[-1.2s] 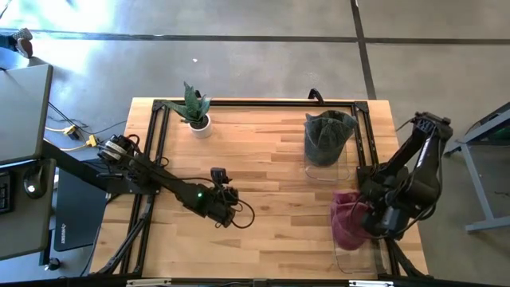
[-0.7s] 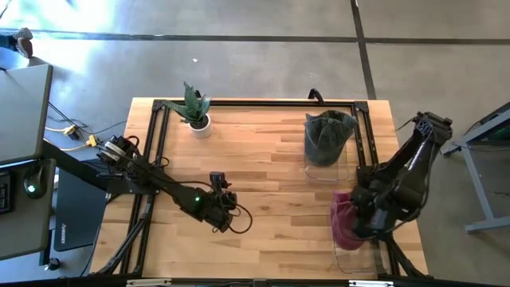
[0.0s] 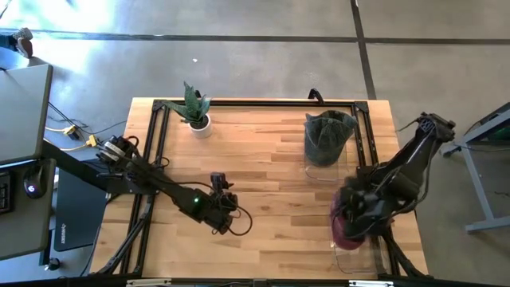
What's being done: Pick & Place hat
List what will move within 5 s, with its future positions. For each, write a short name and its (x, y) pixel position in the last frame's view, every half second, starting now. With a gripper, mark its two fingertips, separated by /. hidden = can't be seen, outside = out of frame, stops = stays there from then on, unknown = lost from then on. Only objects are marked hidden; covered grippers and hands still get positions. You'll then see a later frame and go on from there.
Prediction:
robot's left gripper: (234, 185)/(235, 197) (241, 188)/(240, 201) (226, 157)/(227, 171) (209, 144)/(211, 157) (199, 147)/(200, 151) (197, 155)/(197, 155) (201, 159)/(201, 159) stops
robot's right gripper: (335, 211)/(335, 211) (300, 198)/(300, 198) (321, 178)/(321, 178) (321, 174)/(321, 174) (320, 169)/(320, 169) (320, 170)/(320, 170) (320, 171)/(320, 171) (319, 166)/(319, 166) stops

